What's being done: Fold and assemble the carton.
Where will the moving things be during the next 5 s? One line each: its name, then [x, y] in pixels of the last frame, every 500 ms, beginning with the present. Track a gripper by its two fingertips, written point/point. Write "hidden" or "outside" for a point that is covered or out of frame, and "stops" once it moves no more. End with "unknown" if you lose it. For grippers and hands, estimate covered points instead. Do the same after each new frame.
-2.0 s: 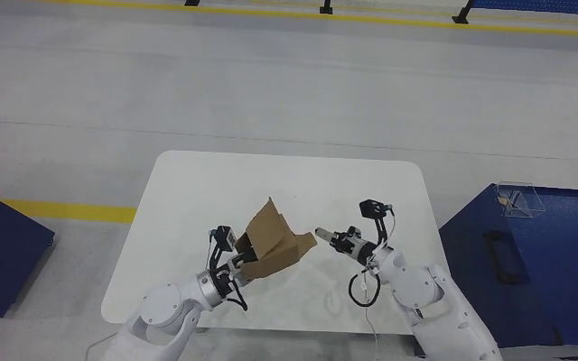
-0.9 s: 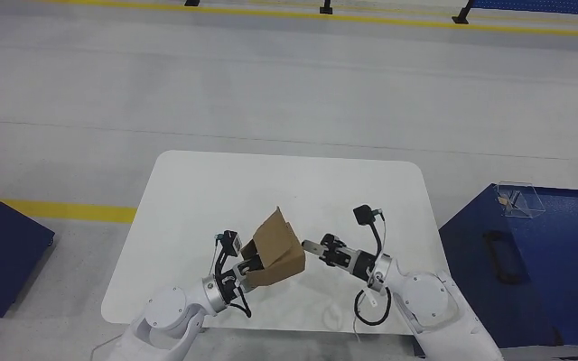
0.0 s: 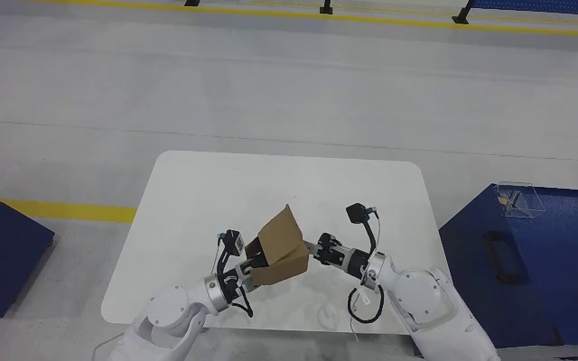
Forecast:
left gripper: [273, 256]/[275, 260] [271, 256]/[272, 260] [269, 257]/[271, 261] [270, 255]/[272, 259] [270, 244]/[273, 246] [266, 255]/[269, 257] [263, 240]/[263, 253] [259, 225]/[257, 249] [259, 222]/[255, 248] [259, 229]/[258, 246] [264, 244]/[266, 247]
right gripper: [299, 243]/[298, 245] [306, 234]/[305, 238] [295, 239]/[294, 243] [298, 234]/[297, 236] [340, 210]/[338, 213] [339, 216]/[337, 218] [335, 216]/[333, 219] [330, 217]/[329, 219] [329, 217]/[328, 220] [318, 229]/[316, 232] [297, 249]/[296, 251]

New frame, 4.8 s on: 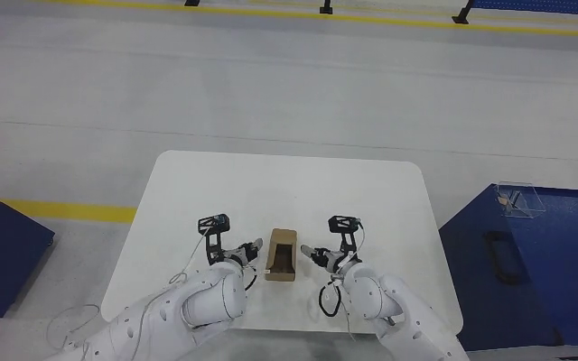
brown cardboard carton: [282, 256] [277, 257] [276, 256] [276, 256] [277, 255] [282, 257] [291, 257] [294, 252] stops
left gripper: [259, 239]/[261, 242] [272, 251]/[273, 254] [270, 248]/[271, 251] [270, 253]/[271, 255] [268, 244]/[270, 246] [245, 262]/[275, 264] [242, 269]/[288, 271] [245, 261]/[291, 260] [245, 260]/[291, 247] [264, 255]/[294, 246] [288, 250]/[298, 249]
right gripper: [303, 245]/[302, 248] [289, 254]/[288, 256] [283, 247]/[282, 250] [282, 252]/[281, 255] [294, 234]/[292, 236] [298, 233]/[296, 236] [310, 223]/[308, 226] [321, 217]/[319, 220] [322, 215]/[321, 218] [324, 221]/[322, 223] [326, 228]/[324, 231]

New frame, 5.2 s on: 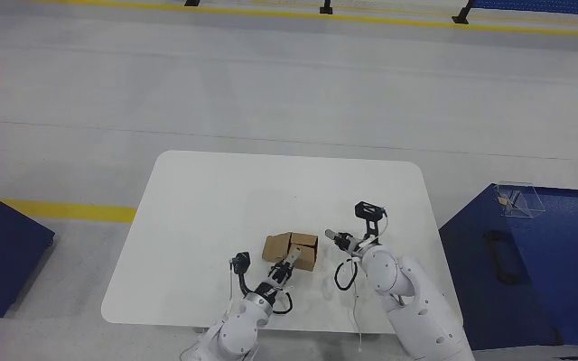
brown cardboard carton: [294, 251] [294, 251] [295, 250] [300, 246] [303, 246] [305, 246] [305, 246] [306, 247] [307, 248] stops
left gripper: [298, 247]/[300, 250] [280, 236]/[282, 239] [267, 227]/[270, 229] [269, 223]/[272, 225] [291, 225]/[294, 227] [298, 229]/[301, 232] [290, 214]/[293, 216] [298, 216]/[301, 219] [298, 225]/[300, 228] [297, 232]/[300, 234] [306, 236]/[309, 239]
right gripper: [327, 231]/[325, 234] [327, 230]/[325, 233] [326, 231]/[324, 234] [324, 232]/[322, 235] [325, 231]/[323, 234] [340, 227]/[338, 230] [328, 243]/[327, 245] [323, 237]/[322, 240] [325, 231]/[324, 234] [330, 227]/[328, 229] [332, 226]/[330, 228]

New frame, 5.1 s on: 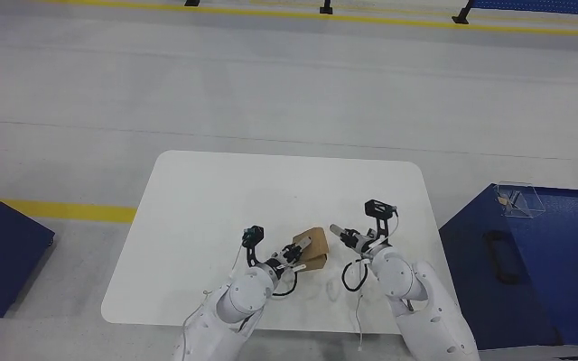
left gripper: [308, 237]/[311, 240] [309, 237]/[311, 240] [309, 239]/[310, 241] [310, 240]/[312, 242] [309, 241]/[312, 244] [309, 237]/[312, 240] [290, 234]/[317, 238] [282, 233]/[322, 246] [291, 230]/[325, 257] [294, 228]/[326, 264] [277, 229]/[314, 254]
right gripper: [332, 226]/[331, 228] [327, 230]/[325, 233] [328, 228]/[326, 231] [328, 229]/[326, 232] [326, 231]/[324, 234] [326, 234]/[325, 236] [327, 232]/[325, 234] [332, 226]/[331, 229] [340, 221]/[338, 224] [346, 216]/[345, 219] [349, 215]/[347, 218]

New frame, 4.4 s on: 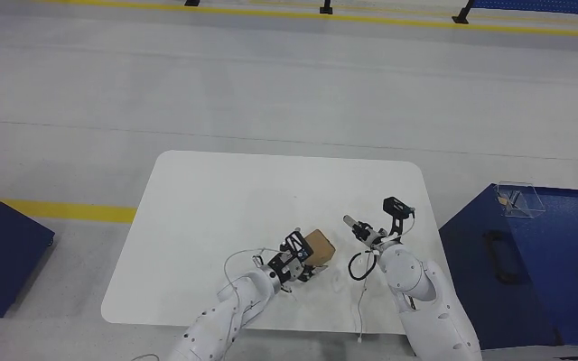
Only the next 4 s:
brown cardboard carton: [316, 250] [310, 254] [305, 258] [299, 262] stops
left gripper: [298, 228]/[328, 266] [280, 229]/[316, 256] [262, 230]/[305, 246] [245, 230]/[294, 236] [266, 248]/[297, 242] [274, 250]/[303, 246] [286, 243]/[303, 247] [293, 235]/[303, 248] [275, 231]/[304, 246]

